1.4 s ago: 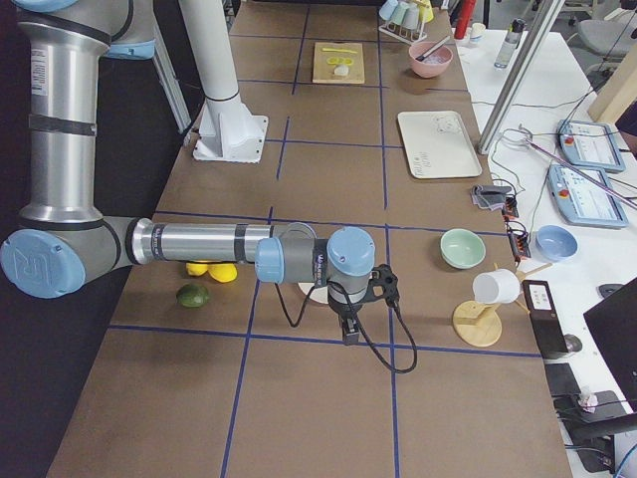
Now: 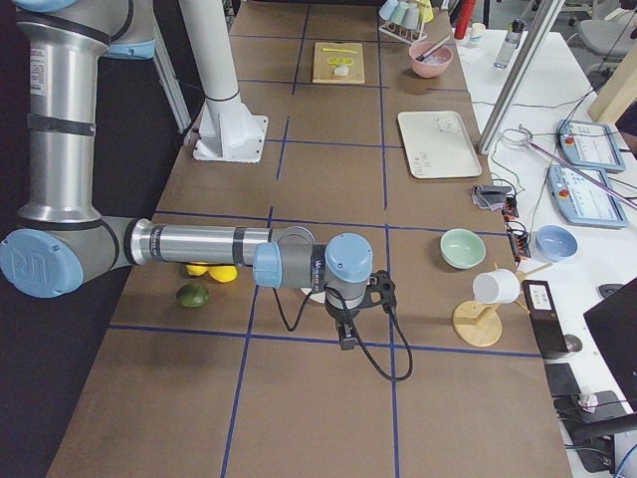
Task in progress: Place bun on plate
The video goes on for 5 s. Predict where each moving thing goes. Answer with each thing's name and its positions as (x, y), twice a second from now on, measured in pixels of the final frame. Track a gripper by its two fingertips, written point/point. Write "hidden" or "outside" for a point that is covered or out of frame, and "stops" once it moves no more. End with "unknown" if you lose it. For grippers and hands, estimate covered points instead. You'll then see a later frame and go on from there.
round cream plate: (329, 275) (329, 275) (329, 275) (329, 275) (329, 275) (329, 275) (329, 275) (330, 274) (335, 260) (341, 247) (351, 210)
robot's right gripper: (336, 308)/(343, 343) (335, 308)/(342, 343) (332, 310)/(339, 345) (332, 309)/(338, 344) (336, 300)/(341, 333) (342, 295)/(342, 326) (336, 286)/(334, 315) (333, 285)/(331, 311) (331, 292)/(330, 305) (333, 286)/(333, 287) (351, 232)/(351, 234)

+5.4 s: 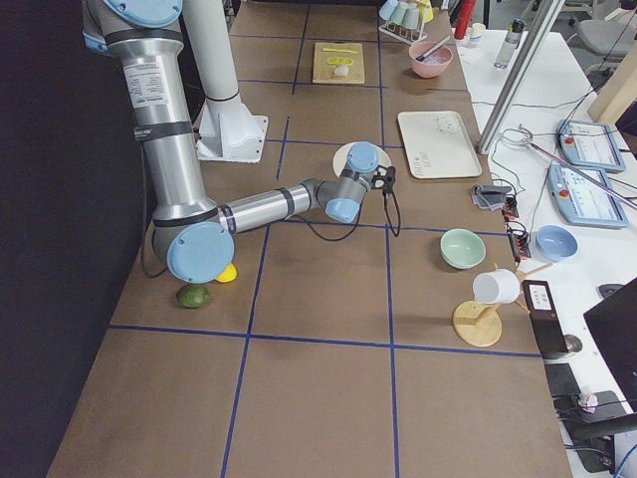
round cream plate: (362, 162) (355, 152) (347, 141) (343, 139) stops
robot's left gripper: outside outside outside outside outside outside/(338, 1) (343, 18)/(340, 24) (345, 52)/(343, 61) (343, 64)/(340, 74) stops
robot's right gripper: (356, 181)/(356, 182) (347, 160)/(347, 161) (343, 156)/(343, 157) (339, 157)/(339, 158) (339, 153)/(338, 161) (351, 142)/(346, 164) (361, 166)/(355, 190) (357, 197)/(353, 223) stops

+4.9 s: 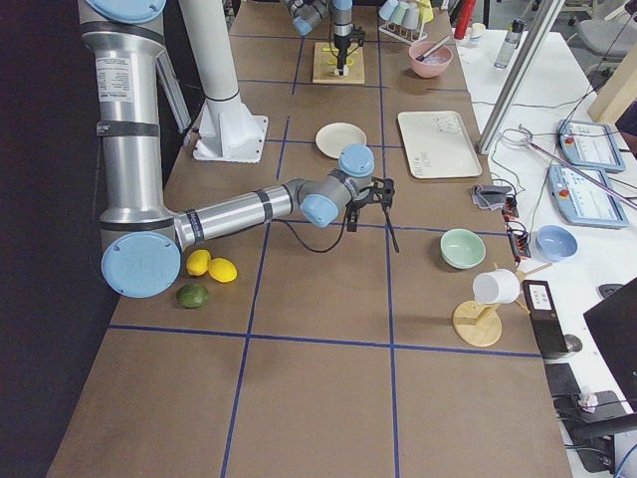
small white bun: (341, 71) (341, 71) (341, 71) (342, 79) (342, 96) (340, 117) (337, 137) stops
robot's left gripper: (343, 66)/(340, 75) (342, 68)/(340, 75) (342, 70)/(341, 74) (345, 72)/(344, 74) (343, 102)/(343, 104) (340, 132)/(341, 134) (338, 137)/(338, 140) (336, 137)/(337, 142) (336, 134)/(338, 142) (334, 125)/(337, 135) (332, 90)/(331, 101)

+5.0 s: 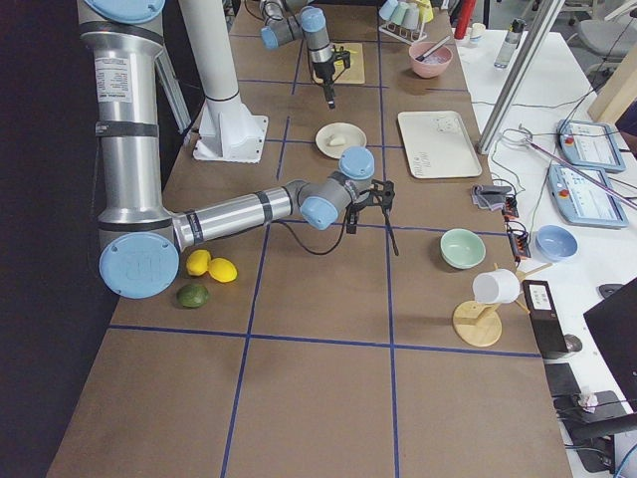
robot's left gripper: (332, 89)/(331, 100) (348, 50)/(344, 61) (356, 10)/(351, 18) outside outside outside outside outside outside stops
robot's right gripper: (356, 204)/(353, 230) (363, 218)/(361, 247) (364, 258)/(368, 290) (352, 286)/(357, 320) (346, 292)/(352, 327) (341, 306)/(349, 340) (342, 305)/(349, 340) (341, 304)/(348, 338) (343, 302)/(350, 336) (344, 298)/(351, 332) (343, 297)/(350, 331)

